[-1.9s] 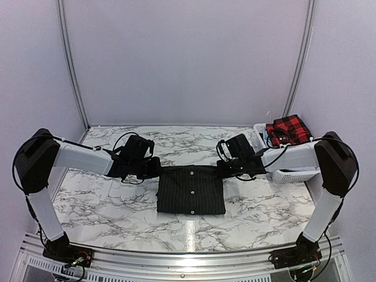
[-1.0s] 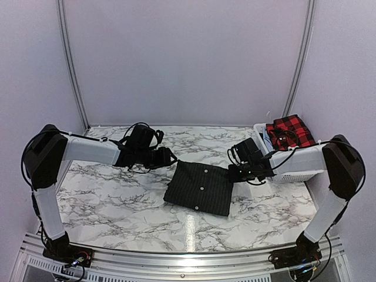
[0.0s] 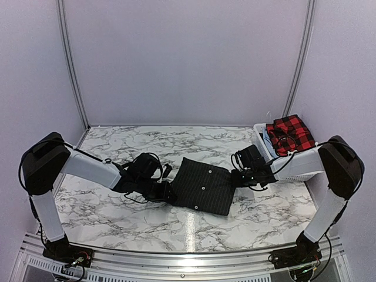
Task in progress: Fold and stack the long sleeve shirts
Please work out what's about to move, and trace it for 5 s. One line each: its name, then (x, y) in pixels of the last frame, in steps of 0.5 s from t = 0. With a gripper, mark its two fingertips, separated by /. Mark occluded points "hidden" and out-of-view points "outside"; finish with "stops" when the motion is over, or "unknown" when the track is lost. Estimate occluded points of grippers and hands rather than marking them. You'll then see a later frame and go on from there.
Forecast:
black pinstriped shirt: (202, 187) (202, 187) (202, 187) (203, 189) (203, 189) (204, 189) (194, 184) (179, 181) (175, 181) (175, 182) (166, 182)
robot's left gripper: (174, 199)/(177, 199) (185, 172)/(188, 172) (188, 165)/(191, 165) (189, 166)/(192, 165) (175, 152)/(184, 150) (169, 175)/(179, 173) (160, 185)/(169, 183) (140, 188)/(150, 184) (142, 183)/(150, 180) (150, 187)/(150, 187) (139, 178)/(139, 178)
robot's right gripper: (234, 180)/(234, 180) (233, 168)/(241, 168) (207, 192)/(211, 191) (218, 212)/(221, 212) (227, 189)/(235, 190) (230, 191)/(236, 193) (225, 186)/(225, 186) (200, 179)/(200, 179) (200, 180)/(200, 180) (200, 180)/(201, 180) (202, 184)/(207, 183)

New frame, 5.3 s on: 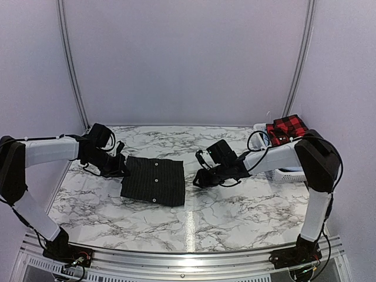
black pinstriped shirt: (154, 180) (145, 173) (135, 165) (131, 162) (126, 159) (119, 151) (122, 150) (145, 158) (168, 167) (179, 171) (179, 171)
robot's left gripper: (129, 174)/(129, 174) (115, 153)/(115, 153) (116, 150)/(116, 150) (115, 141)/(115, 141) (113, 140)/(114, 140) (110, 133)/(110, 133) (112, 128)/(112, 128) (126, 128)/(126, 128) (209, 167)/(224, 167) (160, 147)/(175, 144) (138, 182)/(151, 181)
robot's right gripper: (194, 184)/(198, 183) (179, 181)/(182, 181) (161, 173)/(162, 173) (144, 183)/(146, 183) (161, 179)/(164, 179) (179, 164)/(181, 164) (181, 165)/(184, 164) (184, 164)/(187, 164) (221, 153)/(229, 152) (210, 172)/(219, 171) (201, 179)/(211, 179)

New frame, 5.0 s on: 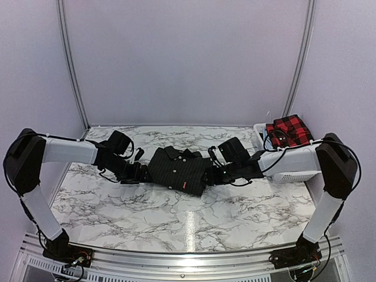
black pinstriped shirt: (179, 171) (179, 171) (179, 171) (182, 171) (184, 170) (184, 175) (184, 183) (184, 183) (184, 183) (184, 183) (187, 186)
robot's left gripper: (139, 182)/(152, 180) (140, 178)/(150, 178) (140, 177)/(150, 177) (144, 181)/(152, 182) (153, 188)/(160, 190) (157, 187)/(157, 187) (148, 202)/(154, 205) (159, 183)/(160, 184) (162, 191)/(163, 191) (169, 178)/(172, 178) (188, 186)/(191, 186)
robot's right gripper: (202, 179)/(211, 179) (200, 189)/(208, 188) (198, 196)/(202, 195) (210, 186)/(210, 186) (214, 188)/(214, 188) (215, 188)/(215, 188) (213, 208)/(217, 207) (197, 176)/(202, 174) (197, 190)/(203, 189) (204, 181)/(209, 180) (209, 204)/(215, 203)

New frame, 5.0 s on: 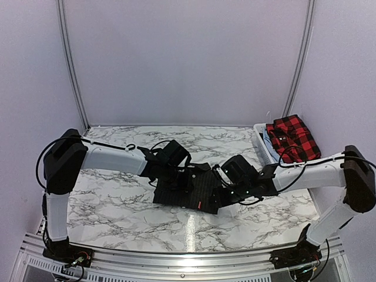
black pinstriped shirt: (187, 186) (181, 182) (155, 163) (130, 150) (125, 150) (124, 150) (120, 149) (109, 145) stops
robot's left gripper: (189, 188)/(193, 188) (178, 181)/(182, 181) (150, 164)/(153, 162) (125, 151)/(128, 149) (127, 147)/(133, 143) (149, 155)/(154, 153) (140, 145)/(145, 142) (129, 139)/(134, 136) (145, 135)/(152, 132) (156, 135)/(169, 132) (137, 142)/(157, 141)
robot's right gripper: (210, 200)/(217, 199) (218, 188)/(230, 186) (222, 185)/(237, 183) (222, 182)/(237, 180) (222, 180)/(237, 178) (221, 178)/(237, 176) (221, 179)/(238, 177) (220, 177)/(238, 174) (219, 174)/(239, 170) (220, 157)/(243, 156) (224, 136)/(246, 137)

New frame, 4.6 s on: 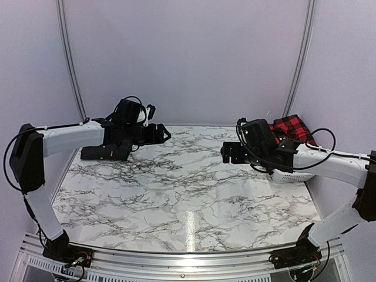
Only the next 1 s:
robot's left gripper: (155, 138)/(169, 136) (131, 141)/(151, 140) (127, 142)/(147, 142)
robot's right gripper: (222, 150)/(244, 151) (224, 136)/(246, 136) (223, 141)/(246, 141)

